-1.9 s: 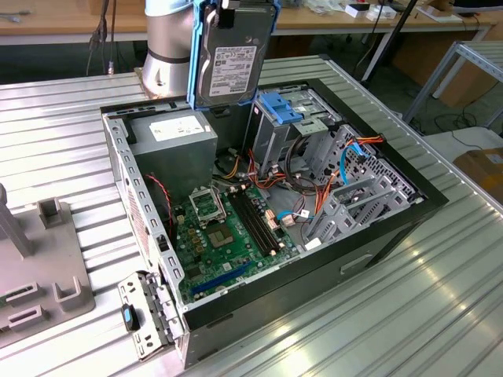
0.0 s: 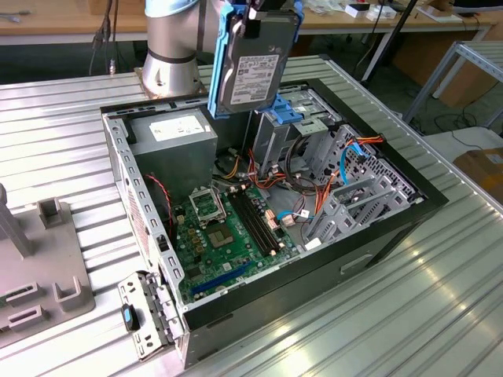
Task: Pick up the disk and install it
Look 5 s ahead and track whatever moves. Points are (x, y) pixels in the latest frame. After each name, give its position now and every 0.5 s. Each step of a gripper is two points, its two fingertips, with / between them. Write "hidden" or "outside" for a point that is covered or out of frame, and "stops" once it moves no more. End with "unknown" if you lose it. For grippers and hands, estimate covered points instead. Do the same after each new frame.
hard disk in blue caddy: (254, 60) (264, 59) (276, 58) (287, 61) (295, 67) (303, 75) (318, 90) (331, 104) (336, 112) (340, 115) (342, 118)
gripper: (235, 25)/(245, 36) (251, 25)/(261, 36) (263, 24)/(273, 35) (275, 25)/(285, 35) (284, 32)/(295, 43) (295, 42)/(307, 54) (312, 57)/(325, 70) (327, 71)/(341, 85) (333, 76)/(347, 90) (337, 80)/(351, 94) (340, 82)/(354, 97)

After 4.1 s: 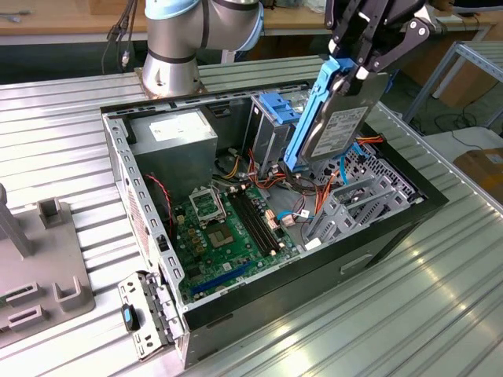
hard disk in blue caddy: (337, 113) (340, 116) (343, 118) (346, 121) (348, 123) (349, 124) (350, 125) (351, 127) (353, 129) (358, 133) (372, 132)
gripper: (333, 76)/(347, 91) (337, 80)/(352, 95) (340, 82)/(354, 97) (343, 86)/(358, 101) (344, 86)/(359, 101) (344, 86)/(359, 102) (345, 87)/(360, 102) (345, 87)/(360, 102) (347, 89)/(362, 105) (354, 95)/(370, 111) (366, 96)/(382, 112)

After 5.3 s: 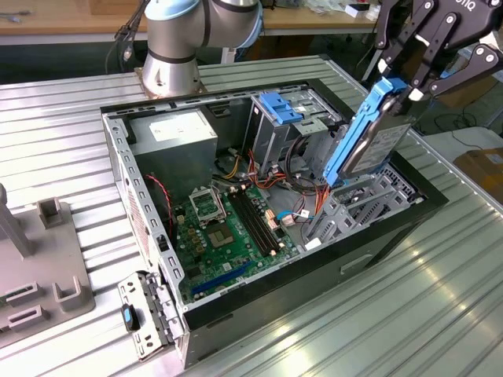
hard disk in blue caddy: (380, 130) (389, 130) (391, 131) (391, 132) (391, 132) (392, 133) (392, 134) (394, 135) (396, 139) (395, 143) (393, 147)
gripper: (377, 94)/(393, 109) (390, 93)/(406, 108) (390, 94)/(406, 109) (390, 94)/(406, 109) (389, 96)/(405, 110) (389, 96)/(405, 110) (389, 96)/(405, 110) (393, 99)/(409, 114) (396, 102)/(412, 117) (391, 111)/(406, 126) (391, 113)/(406, 128)

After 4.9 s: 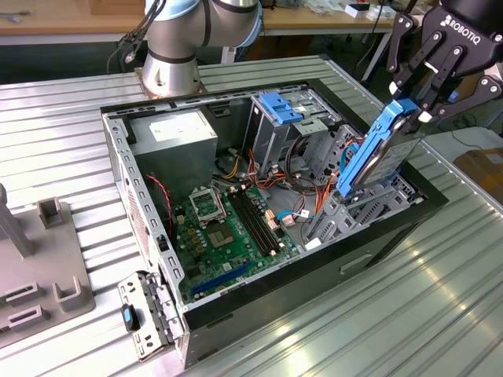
hard disk in blue caddy: (394, 146) (392, 150) (391, 152) (391, 153) (390, 154) (388, 157) (386, 160) (384, 163) (379, 171) (374, 179) (370, 184)
gripper: (391, 113)/(406, 127) (390, 116)/(405, 131) (389, 119)/(403, 134) (389, 120)/(403, 135) (389, 121)/(403, 136) (388, 122)/(403, 136) (385, 127)/(399, 141) (381, 133)/(395, 148) (377, 142)/(390, 156) (374, 148)/(387, 163) (371, 156)/(383, 170)

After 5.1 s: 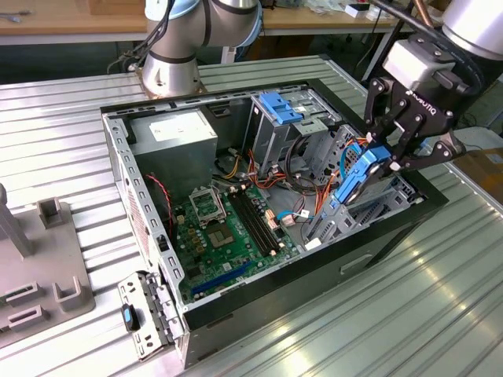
hard disk in blue caddy: (369, 185) (358, 200) (347, 214) stops
gripper: (370, 158)/(382, 173) (364, 161)/(383, 183) (368, 158)/(389, 182) (372, 155)/(392, 179) (367, 155)/(387, 179) (367, 157)/(387, 180) (366, 157)/(386, 180) (366, 157)/(386, 180) (371, 155)/(391, 178) (366, 153)/(385, 175) (362, 149)/(380, 170)

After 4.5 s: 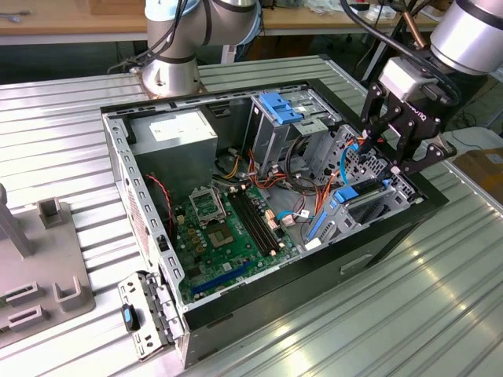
gripper: (366, 153)/(385, 175) (362, 149)/(380, 170) (364, 148)/(381, 169) (364, 148)/(381, 169) (364, 148)/(381, 168) (368, 155)/(375, 164) (366, 155)/(374, 163) (364, 155)/(372, 164) (364, 154)/(372, 163) (364, 155)/(371, 164) (366, 158)/(368, 161)

